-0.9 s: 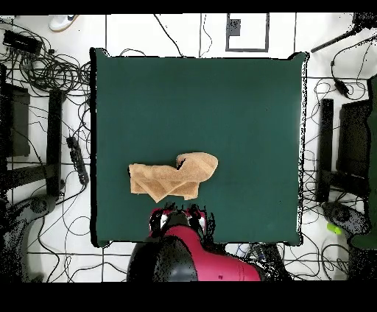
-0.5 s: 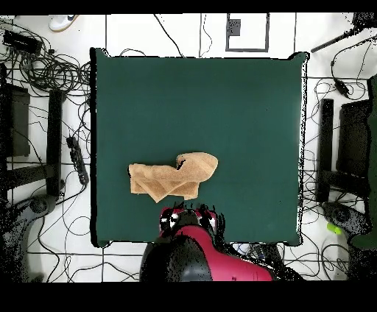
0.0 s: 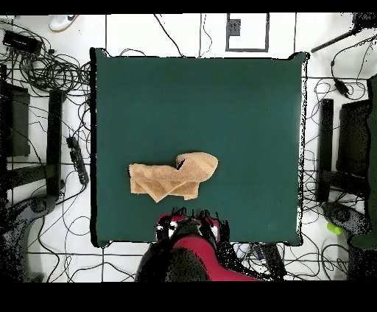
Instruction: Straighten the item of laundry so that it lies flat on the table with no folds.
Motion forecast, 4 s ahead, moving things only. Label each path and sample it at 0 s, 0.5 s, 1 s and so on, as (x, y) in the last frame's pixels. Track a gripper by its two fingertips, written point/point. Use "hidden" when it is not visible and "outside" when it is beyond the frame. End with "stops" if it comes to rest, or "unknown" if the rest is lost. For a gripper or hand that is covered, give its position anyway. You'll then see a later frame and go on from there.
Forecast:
gripper: (187, 207)/(204, 209) (177, 242)/(197, 245) (158, 244)/(179, 245) (166, 203)/(185, 204) (170, 196)/(186, 197) (167, 205)/(182, 206) (146, 207)/(161, 205) (156, 220)/(169, 215) (148, 263)/(159, 255)

